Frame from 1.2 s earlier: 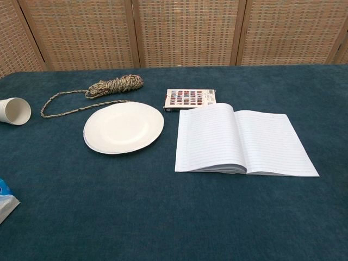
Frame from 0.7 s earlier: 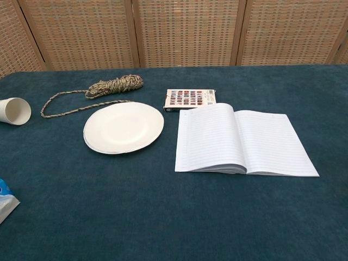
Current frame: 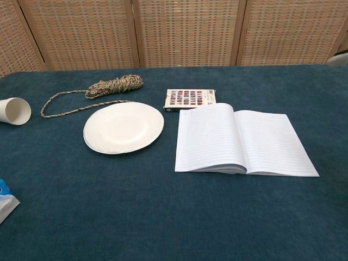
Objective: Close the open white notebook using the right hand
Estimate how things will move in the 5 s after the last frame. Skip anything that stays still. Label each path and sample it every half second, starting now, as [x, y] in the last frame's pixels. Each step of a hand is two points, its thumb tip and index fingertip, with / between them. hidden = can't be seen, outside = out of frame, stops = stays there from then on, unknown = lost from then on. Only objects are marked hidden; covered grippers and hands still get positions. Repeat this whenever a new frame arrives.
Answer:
white notebook with yellow spine: [243, 141] [243, 141] [243, 141] [243, 141] [243, 141] [243, 141] [243, 141] [243, 141] [243, 138] [244, 131] [246, 125]
right robot hand: [347, 129]/[327, 63] [287, 134]/[253, 66] [232, 147]/[206, 85] [210, 158]/[187, 101] [204, 163]/[183, 118] [207, 173]/[184, 129] [206, 175]/[184, 130] [206, 175]/[185, 130] [207, 167]/[188, 125] [212, 155]/[197, 116] [218, 144]/[207, 106]

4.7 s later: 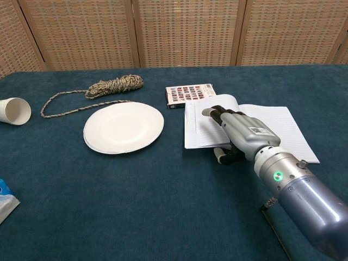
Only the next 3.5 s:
white notebook with yellow spine: [245, 128] [247, 124] [248, 119] [255, 113] [264, 110] [275, 114] [279, 120] [279, 120]
right robot hand: [215, 149]/[202, 113] [219, 141]/[210, 102] [224, 134]/[220, 95] [238, 119]/[233, 87] [256, 110]/[254, 79] [281, 106]/[282, 68] [299, 113]/[302, 69] [334, 126]/[328, 77]

